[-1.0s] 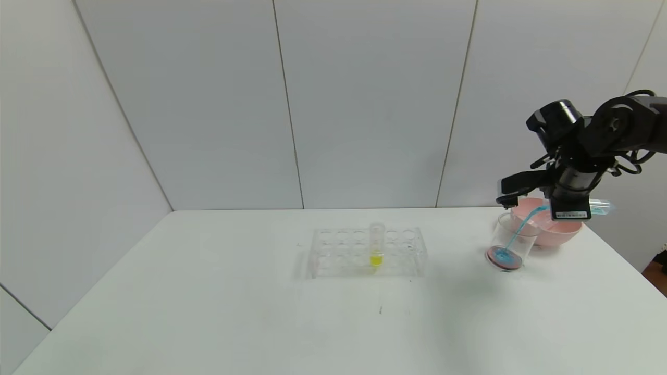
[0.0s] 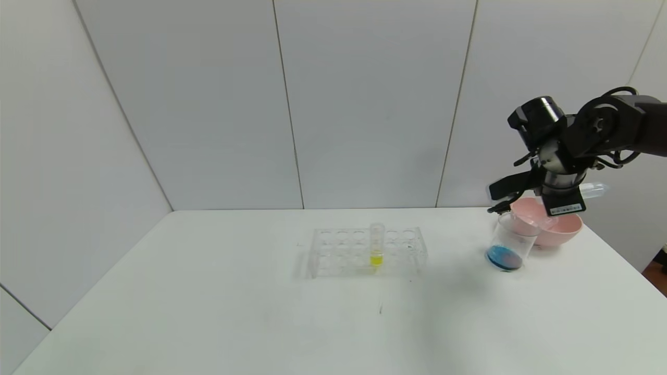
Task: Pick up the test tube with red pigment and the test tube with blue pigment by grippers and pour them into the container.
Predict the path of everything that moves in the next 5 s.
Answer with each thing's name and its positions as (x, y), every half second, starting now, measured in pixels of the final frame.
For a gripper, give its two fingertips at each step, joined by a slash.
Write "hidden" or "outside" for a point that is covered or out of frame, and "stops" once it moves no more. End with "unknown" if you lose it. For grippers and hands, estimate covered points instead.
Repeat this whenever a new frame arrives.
clear test tube for blue pigment: (575, 192) (575, 191) (556, 202) (542, 205) (537, 201) (532, 196) (555, 186) (566, 187) (561, 201) (555, 218) (553, 222)
robot's right gripper: (555, 202)/(551, 191) (553, 202)/(549, 190) (539, 208)/(538, 196) (510, 195)/(516, 188) (511, 167)/(521, 164) (529, 176)/(539, 175) (553, 169)/(564, 168) (571, 169)/(583, 170) (556, 176)/(576, 177) (532, 177)/(565, 177) (489, 175)/(528, 172)

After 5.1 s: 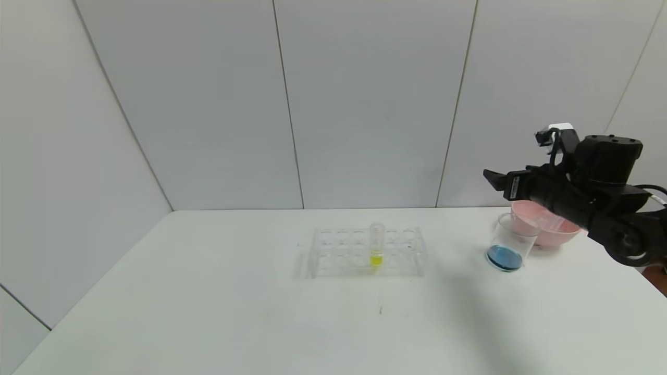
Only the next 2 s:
robot's right gripper: (489, 172)/(529, 169) (541, 136)/(596, 132) outside outside outside

